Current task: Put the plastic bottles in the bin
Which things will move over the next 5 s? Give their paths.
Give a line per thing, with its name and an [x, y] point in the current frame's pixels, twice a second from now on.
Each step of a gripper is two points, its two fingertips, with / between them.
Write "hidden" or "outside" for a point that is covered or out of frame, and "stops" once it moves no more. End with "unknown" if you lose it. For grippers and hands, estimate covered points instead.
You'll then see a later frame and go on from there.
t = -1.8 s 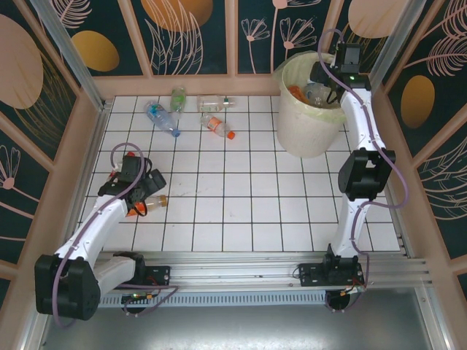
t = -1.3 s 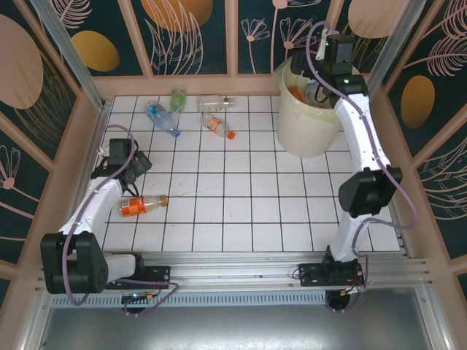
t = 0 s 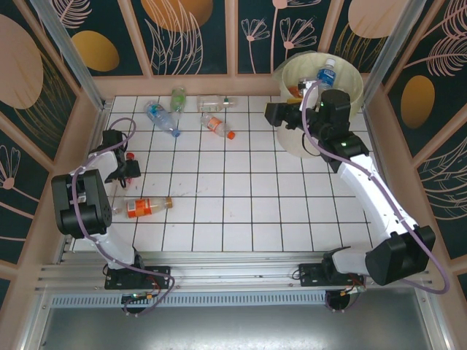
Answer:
clear bottle with red cap and red label: [123, 183] [129, 171] [154, 151] [192, 127] [214, 127] [227, 124] [235, 118] [243, 112] [268, 82] [303, 49] [314, 51]
robot's left gripper: [114, 178]/[133, 174] [120, 171]/[136, 167] [144, 139]/[157, 134] [185, 120]/[193, 113] [215, 121]/[221, 113] [222, 118]/[227, 110] [224, 116]/[228, 108] [222, 114]/[233, 101] [205, 108]/[222, 99] [197, 129]/[217, 121] [194, 132]/[215, 124]
robot's right gripper: [267, 105]/[287, 102] [263, 116]/[281, 114] [256, 127]/[270, 126] [231, 146]/[242, 144] [219, 141]/[230, 140] [220, 143]/[235, 141] [222, 143]/[230, 142] [226, 140]/[234, 139] [257, 110]/[266, 109] [295, 66]/[307, 67] [300, 74]/[311, 76]

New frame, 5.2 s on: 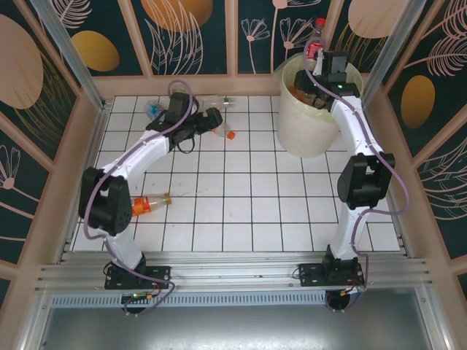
clear bottle with red cap and red label: [312, 58] [310, 69] [309, 77] stops
small bottle with orange cap: [217, 125] [217, 125] [217, 126] [218, 129] [225, 133] [236, 134] [237, 135] [237, 134] [239, 128] [263, 105] [313, 70]
robot's left gripper: [196, 128]/[217, 118] [202, 134]/[220, 121] [201, 130]/[214, 117] [206, 130]/[214, 121] [216, 130]/[223, 123] [229, 125]/[235, 121] [232, 126]/[237, 122] [231, 125]/[235, 121] [234, 121]/[241, 113] [219, 105]/[230, 98] [193, 115]/[210, 108]
robot's right gripper: [299, 79]/[311, 81] [296, 79]/[316, 82] [302, 75]/[325, 79] [295, 85]/[319, 86] [265, 126]/[282, 125] [247, 149]/[261, 150] [236, 158]/[247, 160] [236, 156]/[241, 157] [237, 154]/[242, 154] [255, 132]/[260, 132] [301, 97]/[307, 98]

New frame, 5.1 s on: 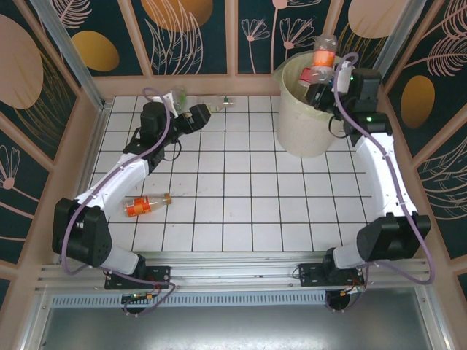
small bottle with orange cap: [323, 63] [335, 69] [336, 89] [341, 93] [342, 93] hidden hidden hidden hidden hidden hidden
robot's left gripper: [188, 116]/[207, 109] [184, 124]/[204, 116] [185, 127]/[204, 119] [187, 129]/[206, 121] [186, 130]/[206, 124] stops
robot's right gripper: [308, 91]/[315, 92] [323, 91]/[330, 94] [327, 89]/[339, 94] [339, 73]/[351, 79] [327, 64]/[337, 69] [313, 62]/[320, 64] [308, 67]/[315, 68] [308, 67]/[317, 69] [306, 66]/[318, 70] [301, 64]/[316, 69] [303, 66]/[312, 68]

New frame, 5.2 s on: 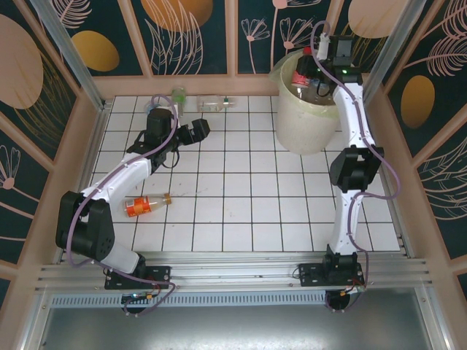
clear bottle with red cap and red label: [300, 80] [301, 71] [293, 86] [289, 91] stops
blue-tinted bottle with blue cap: [161, 118] [161, 118] [161, 118] [161, 118] [161, 118] [161, 118] [159, 119] [157, 120] [161, 120] [178, 123] [195, 126]
cream bin with liner: [314, 101] [314, 101] [310, 106] stops
robot's left gripper: [185, 131]/[206, 125] [185, 130]/[206, 125] [186, 131]/[206, 125] [176, 118]/[196, 110] [158, 119]/[179, 109] [153, 123]/[173, 114] [145, 125]/[161, 116] [145, 126]/[161, 118] [158, 129]/[169, 121] [181, 126]/[188, 116] [197, 125]/[201, 115]
robot's right gripper: [300, 64]/[310, 66] [302, 54]/[311, 55] [290, 76]/[300, 76] [288, 64]/[306, 65] [286, 69]/[305, 69] [263, 107]/[281, 104] [253, 122]/[271, 119] [233, 143]/[249, 137] [223, 154]/[238, 152] [207, 152]/[220, 153] [201, 152]/[211, 154]

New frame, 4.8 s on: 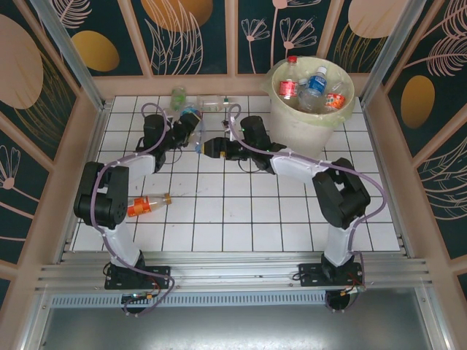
blue-tinted bottle with blue cap: [193, 128] [199, 124] [200, 123] [200, 122] [199, 119] [215, 103] [256, 86] [298, 69] [307, 74] [308, 85] [308, 94]
robot's left gripper: [194, 130]/[199, 119] [199, 125]/[203, 115] [201, 125]/[206, 115] [201, 127]/[205, 117] [202, 124]/[207, 112] [204, 103]/[211, 91] [197, 97]/[209, 89] [193, 109]/[210, 103] [186, 118]/[206, 113] [186, 121]/[206, 117] [186, 122]/[206, 117]
robot's right gripper: [202, 149]/[213, 151] [200, 154]/[209, 155] [199, 149]/[207, 151] [202, 146]/[207, 147] [203, 143]/[207, 144] [215, 130]/[220, 130] [246, 116]/[253, 115] [295, 96]/[304, 96] [298, 103]/[306, 104] [301, 99]/[311, 100] [307, 80]/[326, 82]

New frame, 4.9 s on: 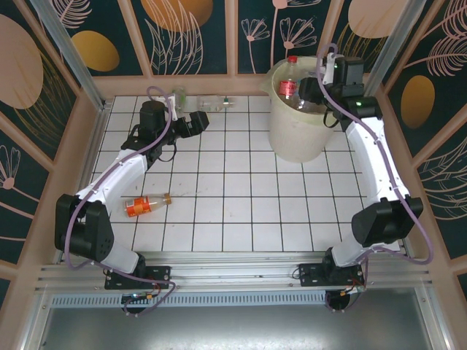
green-label bottle: [177, 102] [177, 102] [177, 102] [177, 102] [177, 102] [177, 102] [177, 102] [177, 102] [178, 102] [174, 114] [190, 122]
robot's left gripper: [186, 122]/[206, 117] [186, 123]/[206, 119] [182, 124]/[203, 119] [158, 115]/[180, 107] [159, 108]/[180, 101] [160, 113]/[180, 105] [161, 117]/[179, 110] [168, 116]/[183, 111] [174, 115]/[183, 112] [172, 129]/[180, 126] [186, 137]/[195, 134]
robot's right gripper: [305, 86]/[323, 88] [305, 72]/[319, 74] [305, 74]/[317, 76] [304, 74]/[316, 75] [302, 87]/[320, 89] [298, 102]/[318, 103] [296, 107]/[316, 108] [296, 107]/[316, 108] [296, 107]/[315, 108] [292, 112]/[311, 113] [253, 130]/[268, 133]

